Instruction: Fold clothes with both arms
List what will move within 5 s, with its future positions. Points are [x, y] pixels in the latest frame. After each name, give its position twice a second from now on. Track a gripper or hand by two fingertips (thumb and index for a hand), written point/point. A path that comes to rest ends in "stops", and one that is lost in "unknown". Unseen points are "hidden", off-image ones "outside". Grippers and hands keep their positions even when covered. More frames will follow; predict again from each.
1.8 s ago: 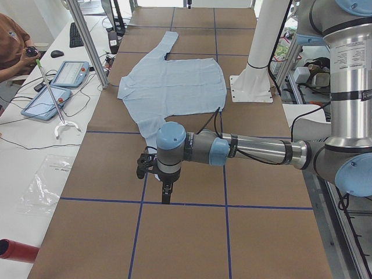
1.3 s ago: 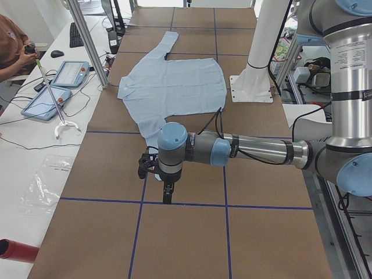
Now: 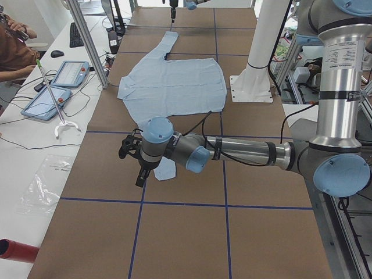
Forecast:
hand on the left: [10, 24]/[17, 27] outside outside outside outside outside outside [30, 58]/[38, 60] [27, 54]/[38, 58] [29, 55]/[39, 58] [32, 57]/[39, 60]
hand on the right: [15, 26]/[12, 27] outside outside outside outside outside outside [21, 38]/[18, 37] [22, 42]/[26, 45] [26, 45]/[32, 48] [30, 48]/[37, 49]
robot's right gripper: [174, 23]/[173, 19] [175, 33]/[173, 28] [175, 34]/[174, 31] [175, 34]/[174, 34] [171, 33]/[171, 33] [167, 26]/[167, 26] [163, 26]/[163, 26] [160, 45]/[160, 45] [156, 63]/[156, 63] [157, 84]/[157, 84] [159, 96]/[159, 93]

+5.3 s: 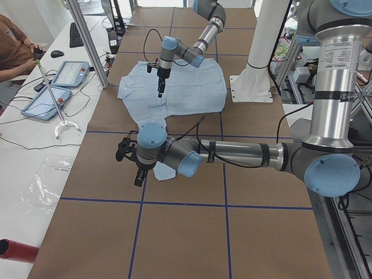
hand on the left: [33, 58]/[39, 60] [41, 41]/[47, 42] [47, 35]/[52, 37] [51, 38]/[55, 40] [55, 41]/[59, 42] outside outside outside outside outside outside
hand on the right: [33, 49]/[40, 50] [41, 29]/[47, 27] outside outside outside outside outside outside outside outside outside
robot's left gripper: [140, 182]/[147, 163] [146, 177]/[151, 159] [157, 177]/[156, 160] [160, 181]/[159, 167] [159, 181]/[158, 170] [159, 180]/[159, 171] [160, 180]/[159, 171] [160, 181]/[160, 172] [160, 180]/[160, 174] [160, 177]/[160, 174] [164, 163]/[164, 162]
robot's right gripper: [160, 97]/[159, 92] [160, 84]/[160, 76] [164, 59]/[163, 52] [165, 44]/[163, 37] [165, 41]/[163, 35] stops

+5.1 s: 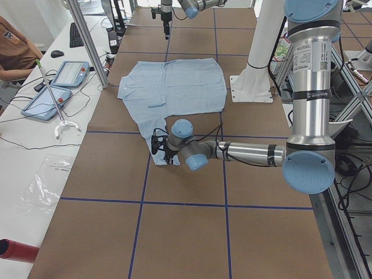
robot's left gripper: [165, 156]/[165, 156] [159, 115]/[159, 115] [159, 74]/[159, 74] [148, 57]/[148, 57] [141, 54]/[141, 54] [151, 55]/[151, 55] [150, 61]/[150, 61] [157, 62]/[153, 55] [164, 68]/[158, 57] [174, 79]/[169, 67] [184, 79]/[180, 66]
robot's right gripper: [168, 39]/[166, 33] [173, 37]/[172, 31] [179, 35]/[177, 30] [179, 35]/[178, 29] [179, 35]/[178, 30] [179, 35]/[178, 30] [179, 35]/[177, 29] [178, 35]/[177, 30] [177, 38]/[176, 33] [186, 49]/[186, 43] [203, 59]/[203, 53]

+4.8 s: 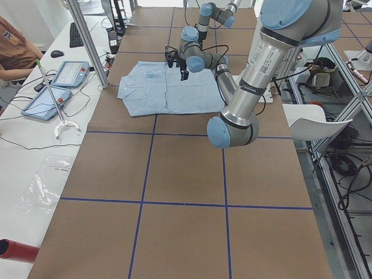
robot's left gripper: [182, 80]/[178, 68] [186, 78]/[182, 66] [187, 78]/[183, 66] [186, 78]/[183, 66] [187, 78]/[183, 66] [186, 78]/[183, 66] [186, 78]/[182, 66] [187, 80]/[183, 68] [205, 93]/[200, 82] [218, 104]/[212, 95] [218, 110]/[213, 102]
robot's right gripper: [199, 56]/[198, 50] [209, 62]/[208, 56] [211, 62]/[210, 57] [211, 61]/[211, 57] stops

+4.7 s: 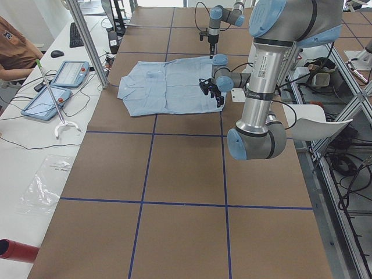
robot's left gripper: [218, 107]/[212, 98] [219, 110]/[214, 103] [220, 110]/[217, 105] [220, 111]/[218, 107] [220, 111]/[218, 108] [218, 107]/[218, 107] [218, 106]/[218, 106] [217, 106]/[217, 106] [217, 103]/[217, 103] [216, 103]/[216, 103] [213, 98]/[213, 98]
robot's right gripper: [211, 59]/[211, 59] [211, 59]/[211, 59] [211, 59]/[211, 59] [211, 59]/[211, 59] [211, 59]/[211, 59] [208, 58]/[208, 58] [205, 56]/[205, 56] [202, 54]/[202, 54] [200, 52]/[200, 52] [198, 50]/[198, 50] [196, 49]/[196, 49]

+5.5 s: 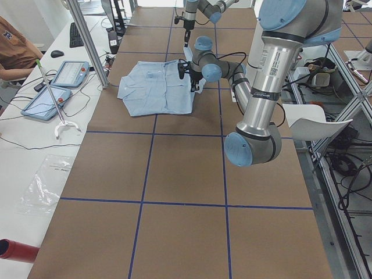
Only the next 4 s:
light blue long-sleeved shirt: [163, 87] [158, 87] [154, 87] [150, 87] stops
robot's left gripper: [192, 92]/[192, 92] [174, 91]/[174, 91] [155, 96]/[155, 96] [142, 99]/[142, 99] [135, 100]/[135, 100] [132, 103]/[132, 102] [130, 106]/[130, 106] stops
robot's right gripper: [186, 47]/[186, 47] [171, 44]/[171, 44] [163, 45]/[163, 45] [157, 47]/[157, 47] [149, 49]/[149, 49] [145, 50]/[145, 50] [143, 51]/[143, 51] [143, 52]/[143, 52] [143, 57]/[145, 55]

